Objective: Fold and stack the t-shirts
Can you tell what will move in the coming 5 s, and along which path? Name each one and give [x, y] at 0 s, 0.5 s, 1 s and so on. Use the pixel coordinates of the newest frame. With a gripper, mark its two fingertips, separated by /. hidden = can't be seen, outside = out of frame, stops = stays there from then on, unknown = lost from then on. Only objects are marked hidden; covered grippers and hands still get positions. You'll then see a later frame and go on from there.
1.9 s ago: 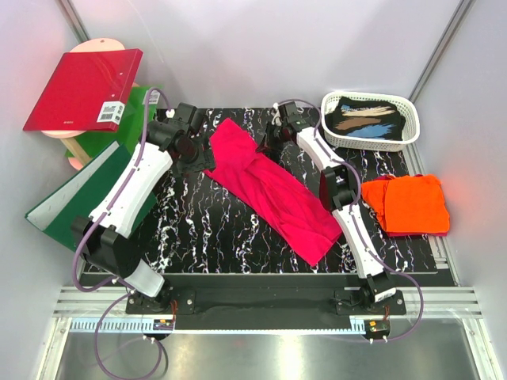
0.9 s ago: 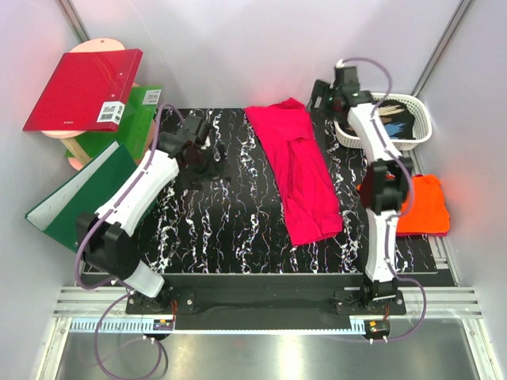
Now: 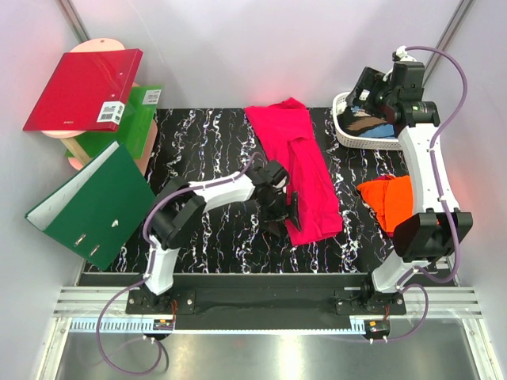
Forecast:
crimson t-shirt: [297, 169] [297, 169] [287, 180] [281, 186] [280, 186] [280, 186] [280, 189] stops
robot's left gripper: [281, 235]/[301, 230] [293, 246]/[293, 246] [263, 253]/[263, 253] [230, 264]/[256, 258] [228, 247]/[256, 243] [232, 233]/[259, 227] [220, 229]/[246, 221] [216, 228]/[242, 220] [226, 252]/[249, 248] [237, 258]/[260, 255] [239, 260]/[260, 257]
robot's right gripper: [348, 99]/[373, 109] [357, 98]/[381, 109] [351, 106]/[375, 117] [326, 156]/[344, 169] [316, 214]/[330, 230] [310, 237]/[322, 254] [297, 239]/[297, 239] [296, 250]/[313, 264] [304, 267]/[325, 285] [296, 245]/[315, 263] [292, 238]/[310, 255]

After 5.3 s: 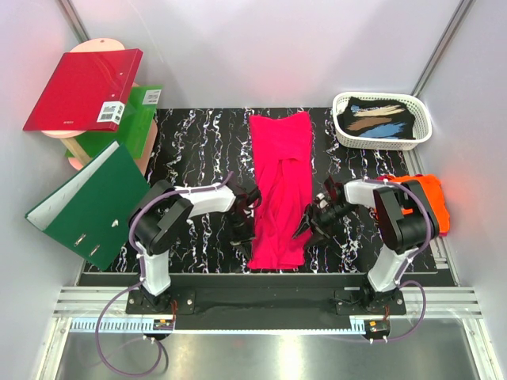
crimson t-shirt: [280, 191] [280, 185] [280, 186] [279, 190] [276, 193] [276, 192] [276, 187] [279, 177] [283, 167] [282, 161] [281, 160]
robot's left gripper: [252, 258]/[252, 258] [258, 235]/[259, 235] [254, 234]/[254, 234] [239, 256]/[239, 256] [230, 262]/[252, 259] [227, 265]/[252, 262] [236, 259]/[236, 259] [252, 227]/[252, 227] [264, 189]/[264, 189] [261, 178]/[261, 178] [249, 171]/[270, 160]
robot's right gripper: [293, 239]/[302, 248] [293, 231]/[293, 231] [294, 228]/[303, 235] [299, 246]/[317, 258] [296, 247]/[311, 260] [276, 245]/[288, 257] [277, 250]/[277, 250] [280, 236]/[280, 236] [298, 205]/[298, 206] [292, 190]/[293, 191] [287, 157]/[300, 167]

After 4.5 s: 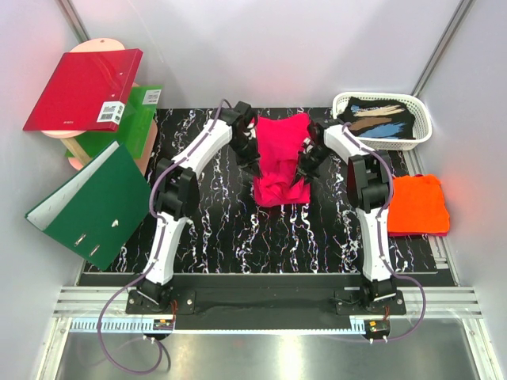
robot's left gripper: [260, 177]/[261, 177] [248, 170]/[270, 159] [234, 171]/[258, 163] [230, 177]/[254, 169] [228, 183]/[252, 175] [231, 184]/[255, 176] [229, 193]/[252, 185] [228, 190]/[252, 182] stops
robot's right gripper: [292, 189]/[294, 190] [288, 155]/[300, 166] [299, 138]/[315, 151] [294, 150]/[304, 158] [273, 153]/[285, 160] [282, 163]/[282, 163] [286, 142]/[289, 143] [274, 151]/[287, 156] [276, 168]/[276, 168] [284, 151]/[284, 151] [288, 149]/[298, 152]

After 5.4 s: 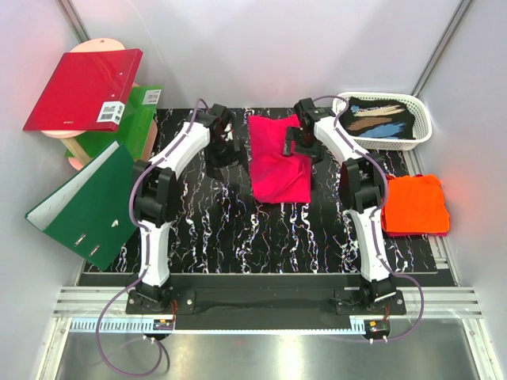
robot's left gripper: [224, 181]/[248, 174] [238, 181]/[257, 173] [258, 174]/[258, 174] [255, 155]/[255, 155] [256, 150]/[256, 150] [251, 155]/[265, 148] [235, 166]/[255, 157] [242, 195]/[261, 187] [260, 190]/[260, 190] stops
robot's right gripper: [289, 161]/[312, 164] [286, 153]/[308, 158] [285, 150]/[302, 154] [296, 159]/[296, 159] [306, 157]/[306, 157] [307, 152]/[309, 152] [312, 141]/[334, 151] [300, 184]/[305, 189] [297, 188]/[297, 188] [306, 190]/[306, 190] [315, 211]/[315, 211]

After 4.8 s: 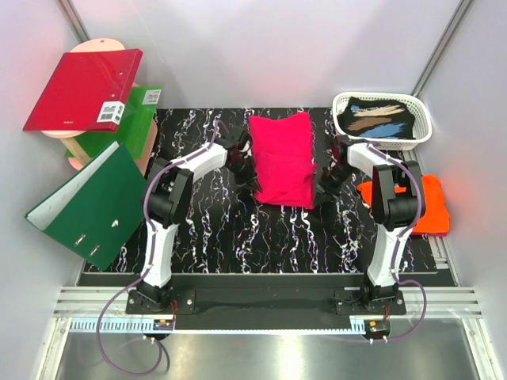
robot's left gripper: [260, 191]/[260, 191] [247, 198]/[268, 190] [241, 181]/[265, 174] [251, 177]/[269, 171] [253, 172]/[273, 165] [253, 170]/[271, 163] [263, 165]/[263, 165] [263, 165]/[263, 165] [262, 165]/[262, 165] [257, 165]/[257, 165] [256, 154]/[257, 154]
robot's right gripper: [313, 205]/[313, 205] [307, 201]/[324, 211] [306, 186]/[327, 197] [301, 174]/[319, 185] [302, 173]/[314, 181] [306, 168]/[319, 176] [309, 162]/[313, 165] [312, 173]/[325, 181] [314, 171]/[314, 171] [314, 154]/[314, 154] [313, 145]/[313, 145]

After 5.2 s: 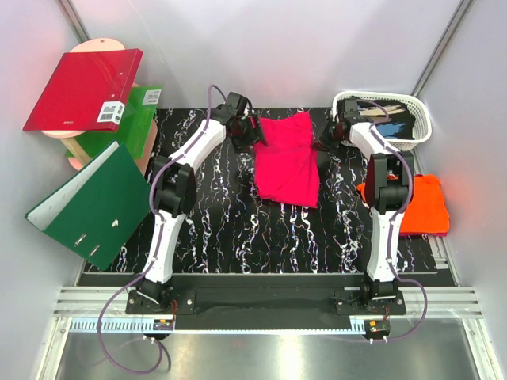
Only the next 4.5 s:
robot's left gripper: [250, 152]/[266, 144] [234, 177]/[256, 168] [249, 182]/[269, 174] [258, 194]/[274, 190] [265, 198]/[265, 198] [261, 196]/[261, 196] [240, 208]/[265, 202] [242, 209]/[265, 202] [253, 203]/[272, 196] [264, 202]/[265, 202]
robot's right gripper: [311, 146]/[315, 149] [307, 129]/[323, 140] [278, 143]/[278, 143] [271, 157]/[271, 157] [275, 178]/[275, 178] [282, 180]/[282, 180] [288, 155]/[309, 163] [307, 201]/[321, 217] [302, 193]/[313, 208] [309, 199]/[309, 199]

